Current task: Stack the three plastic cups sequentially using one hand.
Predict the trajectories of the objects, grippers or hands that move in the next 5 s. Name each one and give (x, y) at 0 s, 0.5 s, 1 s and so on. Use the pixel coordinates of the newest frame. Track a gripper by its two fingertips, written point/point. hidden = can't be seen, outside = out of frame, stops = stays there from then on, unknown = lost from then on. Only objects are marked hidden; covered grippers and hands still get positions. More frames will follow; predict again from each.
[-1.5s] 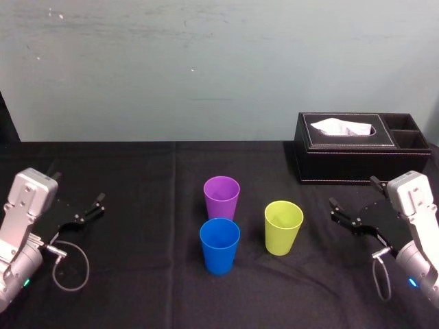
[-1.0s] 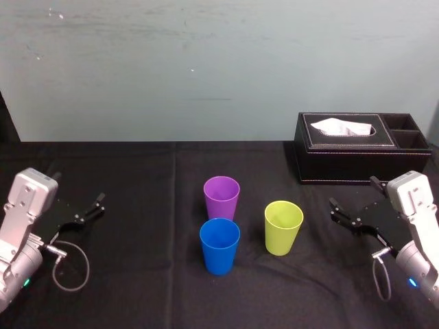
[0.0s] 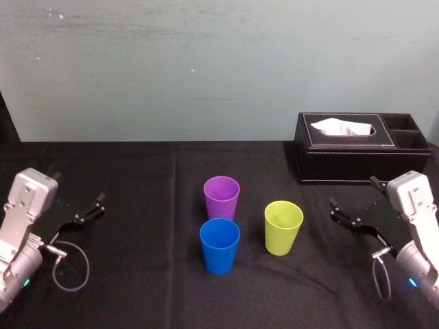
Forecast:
robot's right gripper: (333, 198)/(370, 179) (333, 198)/(370, 179) (321, 210)/(358, 190) (318, 260)/(353, 244) (284, 260)/(317, 241) (274, 248)/(309, 230) (265, 243)/(299, 226) (263, 243)/(297, 226) (266, 237)/(300, 222) stops

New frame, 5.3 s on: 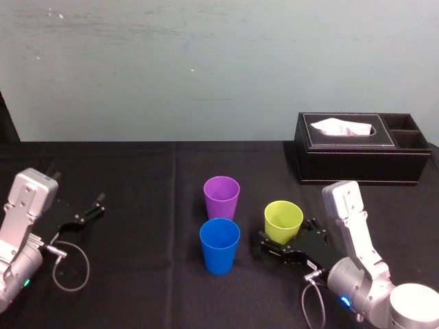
lime green plastic cup: (283, 227) (283, 227) (283, 227) (283, 227) (283, 195) (256, 159) (230, 153) (222, 158) (221, 161) (221, 164) (221, 167)
robot's right gripper: (261, 233)/(295, 219) (259, 232)/(293, 218) (262, 230)/(289, 219) (263, 230)/(288, 219) (263, 196)/(287, 187) (236, 163)/(260, 152) (212, 158)/(235, 146) (203, 163)/(226, 151) (201, 168)/(223, 155) (203, 170)/(225, 157) (202, 173)/(224, 161)

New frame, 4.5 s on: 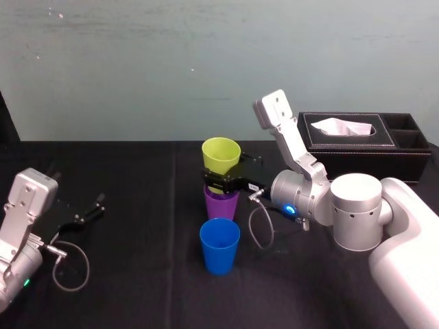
lime green plastic cup: (221, 164) (221, 167) (220, 170) (220, 174) (221, 182) (221, 190) (222, 196) stops
robot's right gripper: (203, 170)/(225, 157) (202, 173)/(224, 161) (203, 178)/(225, 166) (202, 179)/(227, 165) (199, 180)/(230, 163) (211, 164)/(244, 148) (245, 196)/(279, 178) (255, 246)/(289, 225) (235, 273)/(267, 251) (221, 275)/(253, 252) (212, 270)/(244, 247)

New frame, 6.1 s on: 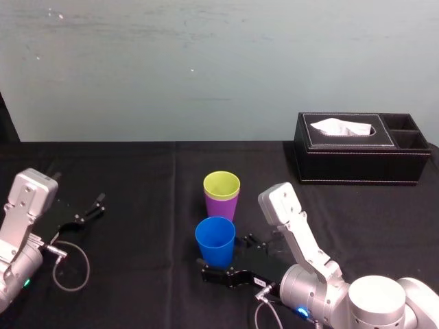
blue plastic cup: (216, 244) (219, 244) (219, 244) (219, 244) (219, 244) (219, 244) (218, 243) (219, 242) (222, 228) (226, 196) (225, 176)
robot's right gripper: (198, 261)/(231, 239) (200, 261)/(232, 239) (206, 255)/(239, 234) (201, 252)/(233, 232) (198, 253)/(230, 232) (197, 254)/(229, 234) (196, 252)/(228, 232) (199, 250)/(225, 234) (202, 246)/(225, 231) (207, 211)/(231, 195) (201, 172)/(225, 158)

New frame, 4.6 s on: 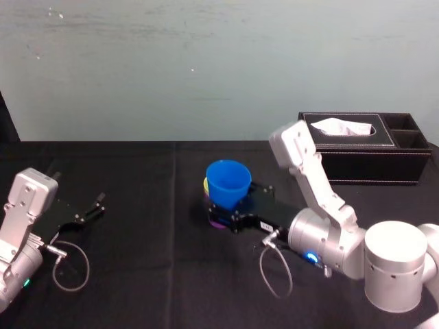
blue plastic cup: (227, 190) (224, 173) (221, 156) (222, 160) (222, 166) (222, 176) (222, 187) (222, 191) stops
robot's right gripper: (206, 202)/(230, 185) (200, 170)/(224, 156) (201, 164)/(224, 151) (203, 168)/(226, 155) (204, 173)/(227, 159) (206, 173)/(228, 160) (202, 176)/(233, 159) (201, 177)/(233, 158) (220, 173)/(255, 155) (257, 195)/(296, 180) (276, 206)/(318, 195)

